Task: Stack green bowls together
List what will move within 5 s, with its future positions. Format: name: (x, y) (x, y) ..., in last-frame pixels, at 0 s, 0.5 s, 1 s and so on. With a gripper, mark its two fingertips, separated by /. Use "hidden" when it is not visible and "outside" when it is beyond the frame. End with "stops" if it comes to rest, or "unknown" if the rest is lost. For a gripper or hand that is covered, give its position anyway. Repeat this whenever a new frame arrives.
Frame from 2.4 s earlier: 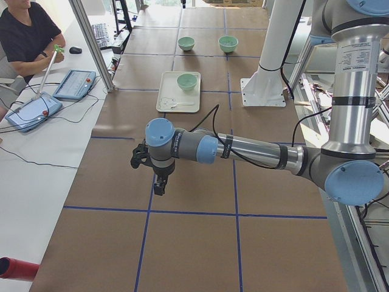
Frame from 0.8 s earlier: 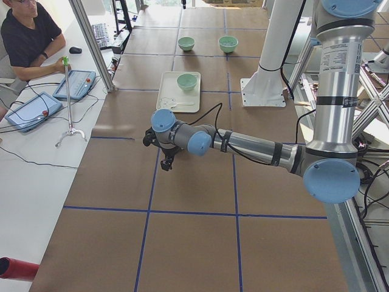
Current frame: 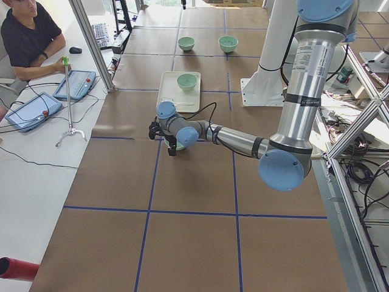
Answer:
green bowl: (176, 142) (176, 142) (177, 133) (179, 104) (183, 83) (187, 77) stops
robot's left gripper: (174, 155)/(177, 140) (177, 155)/(179, 144) (178, 147)/(178, 146) (174, 112)/(174, 111) (189, 86)/(189, 86) (190, 84)/(190, 83) (188, 85)/(188, 85) (190, 86)/(190, 85) (187, 88)/(186, 80) (177, 89)/(177, 76) (168, 95)/(168, 81)
robot's right gripper: (185, 11)/(183, 6) (185, 12)/(184, 7) (185, 12)/(184, 7) (185, 12)/(183, 7) (185, 12)/(184, 8) (185, 13)/(184, 8) (185, 13)/(184, 9) (186, 13)/(184, 9) (186, 14)/(184, 9) (186, 24)/(185, 20) (190, 38)/(189, 33)

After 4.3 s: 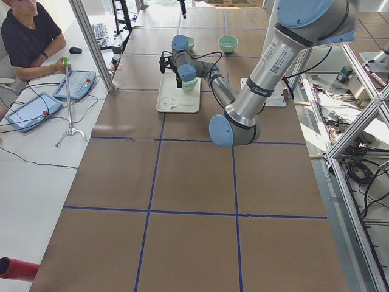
robot's left gripper: (180, 87)/(179, 75) (170, 93)/(170, 79) (168, 96)/(168, 82) (168, 96)/(168, 82) (169, 98)/(169, 83) (172, 100)/(172, 86) (172, 101)/(173, 87) (173, 101)/(173, 87) stops
robot's right gripper: (185, 19)/(184, 15) (189, 34)/(189, 29) (189, 41)/(189, 37) (189, 42)/(189, 40) (185, 43)/(185, 43) (184, 56)/(184, 55) (189, 68)/(190, 68) (191, 72)/(191, 72) (190, 73)/(191, 72) (189, 73)/(190, 73) (185, 69)/(189, 66)

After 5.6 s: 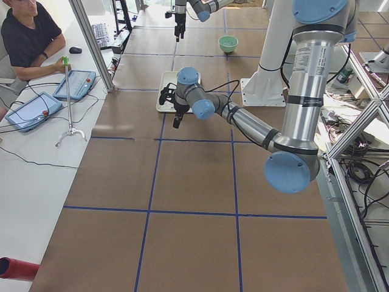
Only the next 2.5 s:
robot's left gripper: (175, 129)/(181, 116) (156, 166)/(167, 152) (160, 192)/(170, 173) (165, 196)/(174, 177) stops
robot's right gripper: (178, 42)/(182, 39) (181, 20)/(182, 15) (186, 13)/(185, 8) stops

